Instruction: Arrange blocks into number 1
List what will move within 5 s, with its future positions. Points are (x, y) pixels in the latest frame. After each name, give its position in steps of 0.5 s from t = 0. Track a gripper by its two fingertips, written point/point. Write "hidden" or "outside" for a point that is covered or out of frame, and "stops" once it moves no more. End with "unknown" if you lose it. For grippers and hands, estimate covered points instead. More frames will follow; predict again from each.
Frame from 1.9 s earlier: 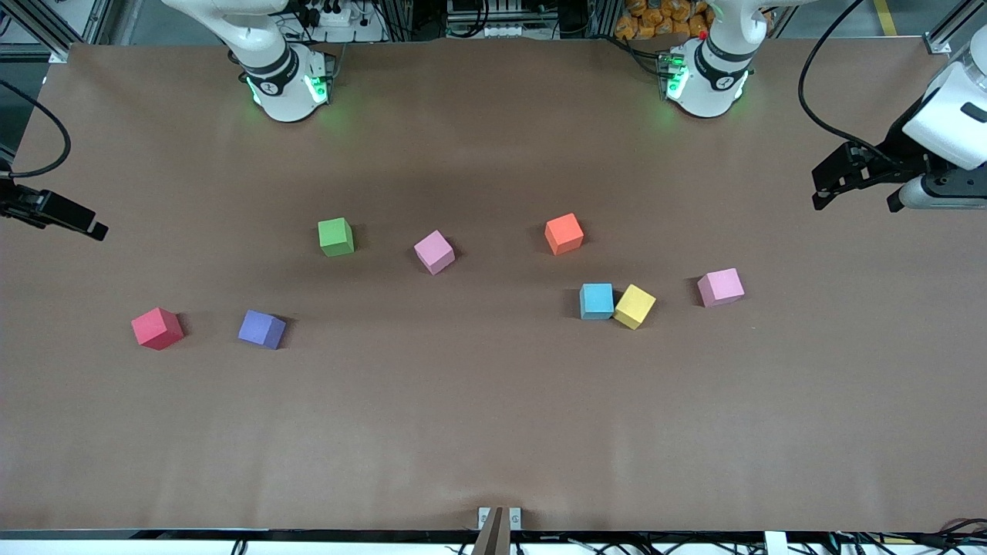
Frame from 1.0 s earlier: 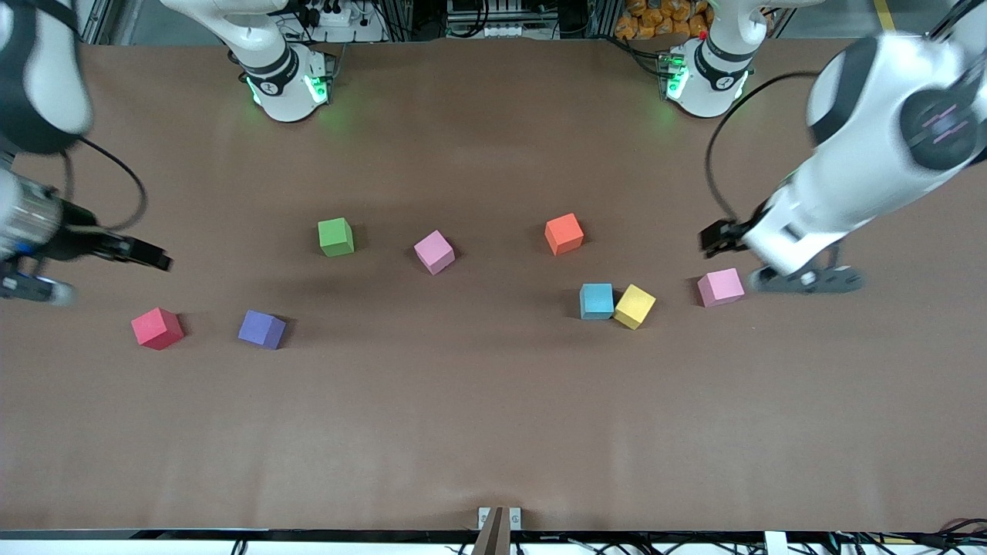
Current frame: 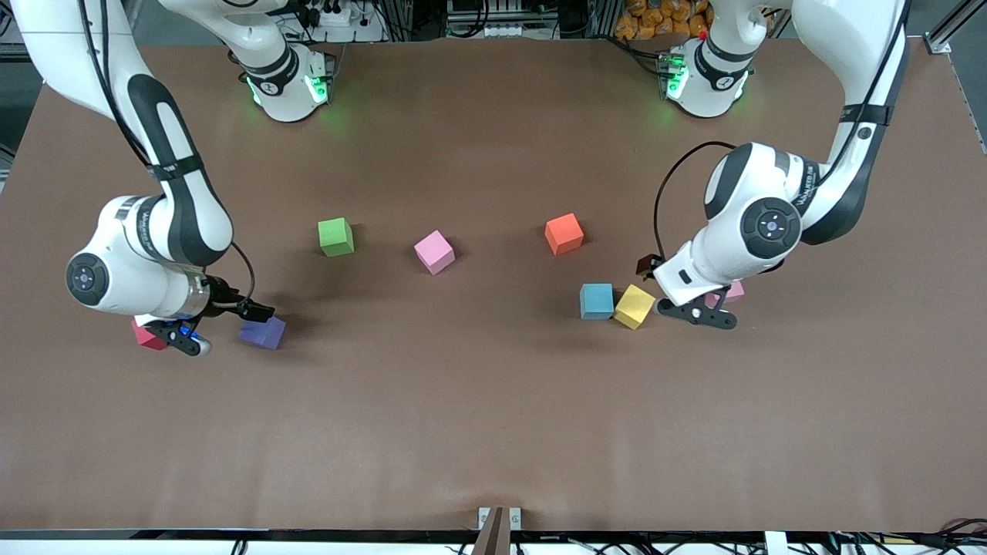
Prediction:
purple block: (262, 330) (262, 330) (262, 330) (260, 331) (257, 331) (256, 324) (322, 274) (403, 228) (441, 215) (478, 201) (501, 194)
robot's left gripper: (646, 279)/(692, 289) (617, 284)/(658, 299) (625, 297)/(667, 312) (624, 293)/(665, 308) (622, 292)/(661, 307) (619, 292)/(658, 306) (618, 298)/(654, 309) (620, 307)/(647, 310) (636, 314)/(664, 314) stops
robot's right gripper: (237, 295)/(270, 312) (242, 301)/(275, 318) (244, 306)/(277, 323) (239, 312)/(270, 329) (245, 319)/(265, 329) (246, 315)/(269, 324) (312, 262)/(338, 265) (396, 210)/(422, 209) (447, 195)/(471, 193) (473, 186)/(496, 186) (486, 185)/(510, 186)

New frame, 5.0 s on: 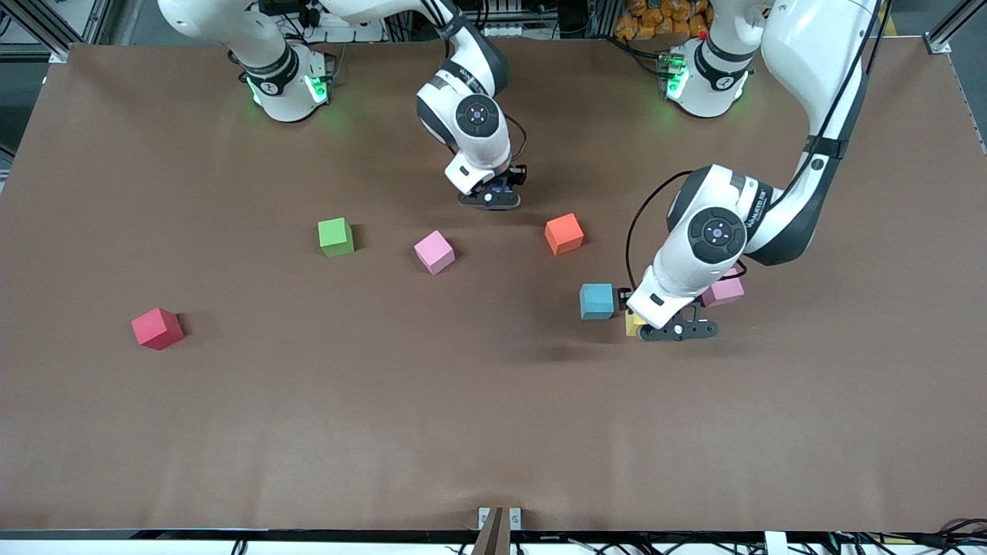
yellow block: (640, 319) (631, 316) (582, 293) hidden hidden (512, 232) (503, 221) (500, 216) (497, 211) stops
green block: (335, 236) (335, 236) (335, 236) (335, 236) (335, 236) (336, 238) (338, 239) (338, 238) (339, 238) (359, 222) (434, 165)
robot's left gripper: (631, 311)/(658, 309) (628, 311)/(655, 307) (571, 286)/(597, 279) (513, 258)/(536, 247) (499, 239)/(521, 231) (491, 231)/(514, 224) (486, 217)/(509, 212) (482, 205)/(505, 201) (475, 212)/(513, 205) (534, 276)/(575, 261) (572, 303)/(614, 293)
robot's right gripper: (486, 185)/(509, 185) (473, 195)/(512, 195) (417, 243)/(458, 240) (356, 281)/(398, 277) (330, 276)/(370, 272) (311, 249)/(350, 239) (312, 242)/(350, 232) (320, 240)/(347, 233) (322, 244)/(344, 239) (339, 222)/(362, 218) (420, 164)/(442, 159)

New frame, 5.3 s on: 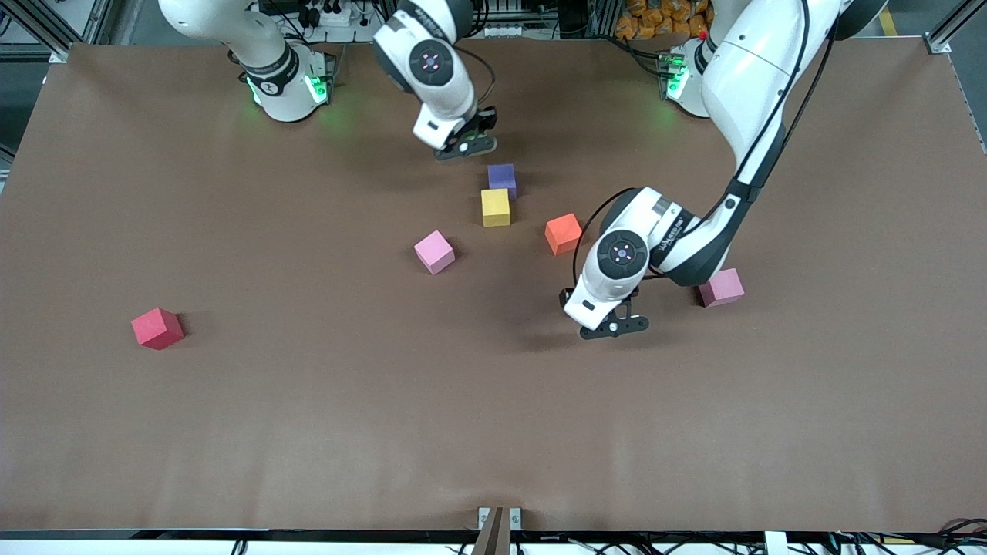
green block: (472, 136) hidden hidden hidden hidden hidden hidden hidden (498, 159) stops
robot's left gripper: (574, 305)/(615, 298) (582, 305)/(618, 302) (577, 307)/(602, 303) (526, 281)/(550, 278) (497, 252)/(521, 251) (486, 244)/(510, 243) (477, 237)/(502, 236) (474, 248)/(514, 246) (533, 271)/(574, 260) (533, 232)/(571, 223) (551, 233)/(588, 222)
robot's right gripper: (461, 137)/(481, 132) (483, 131)/(503, 127) (494, 142)/(513, 138) (490, 155)/(511, 152) (478, 166)/(509, 162) (447, 142)/(485, 134) (424, 130)/(462, 120) (389, 141)/(428, 129) (341, 199)/(382, 185) (375, 245)/(413, 228) (401, 247)/(438, 230)

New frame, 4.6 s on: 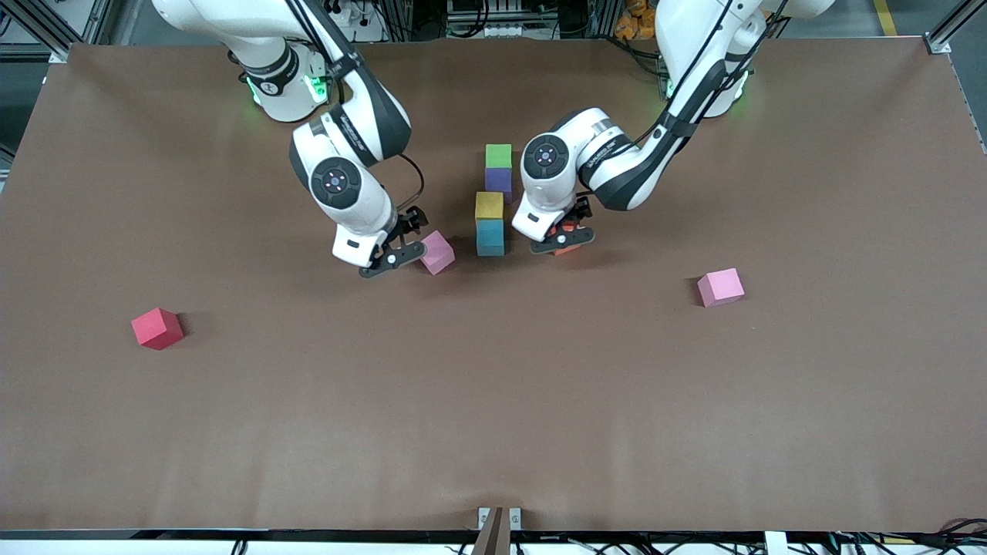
orange block: (564, 234) (564, 234) (564, 234) (564, 256) (540, 284) (515, 280) (493, 275) (489, 271) (489, 270) (490, 266) hidden
robot's left gripper: (536, 231)/(574, 221) (550, 233)/(588, 222) (544, 232)/(578, 222) (540, 259)/(566, 253) (515, 282)/(541, 277) (485, 282)/(512, 280) (477, 273)/(503, 272) (474, 266)/(499, 265) (477, 265)/(502, 264) (478, 260)/(503, 258) (474, 266)/(513, 261)
robot's right gripper: (377, 247)/(416, 230) (403, 246)/(440, 229) (405, 253)/(440, 234) (352, 257)/(390, 237) (273, 247)/(317, 231) (190, 224)/(242, 215) (108, 229)/(170, 228) (45, 217)/(104, 230) stops

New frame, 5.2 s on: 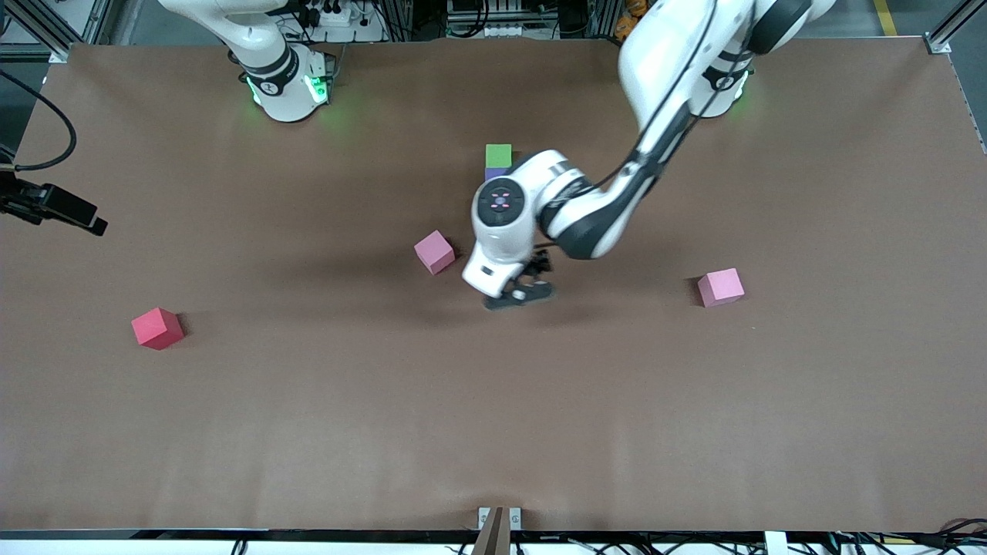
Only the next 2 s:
robot's left gripper: (494, 287)/(535, 277) (670, 330)/(717, 304) (758, 323)/(807, 297) (800, 259)/(863, 249) (797, 200)/(864, 201)

